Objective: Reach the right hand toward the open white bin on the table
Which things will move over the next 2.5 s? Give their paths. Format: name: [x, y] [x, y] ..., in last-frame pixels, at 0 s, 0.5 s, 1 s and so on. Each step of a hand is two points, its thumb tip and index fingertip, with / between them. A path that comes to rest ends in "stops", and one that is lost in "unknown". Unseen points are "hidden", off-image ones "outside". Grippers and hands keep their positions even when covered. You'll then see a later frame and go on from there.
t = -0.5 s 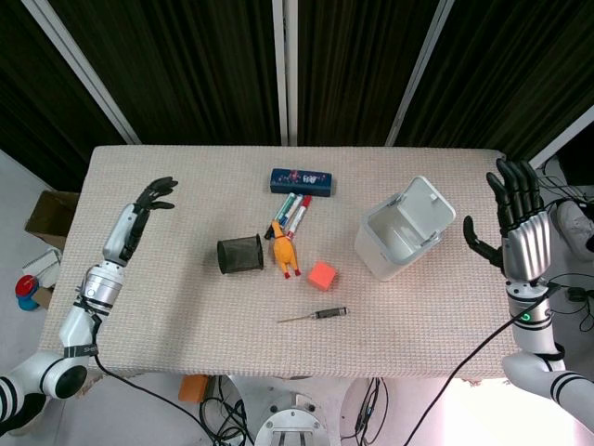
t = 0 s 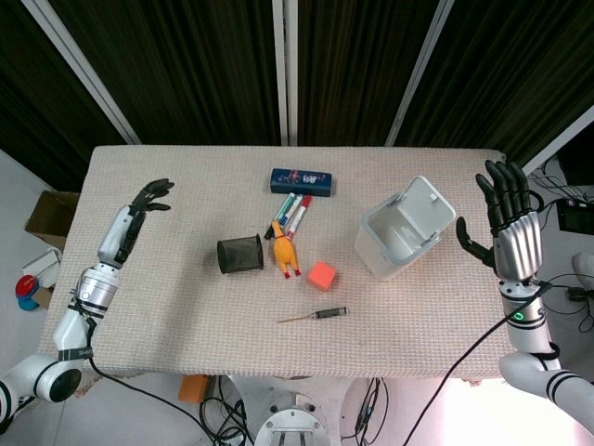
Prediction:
white bin lid: [426, 206] [426, 206] [426, 206] [426, 206] [414, 215] [402, 228]
left robot hand: [170, 207]/[174, 184] [169, 241]/[164, 193] [152, 292]/[138, 239] [145, 294]/[128, 242] stops
right robot hand: [460, 218]/[478, 176] [481, 212]/[510, 164] [484, 225]/[505, 176] [448, 242]/[453, 196] [425, 259]/[420, 216] [416, 276]/[405, 232]

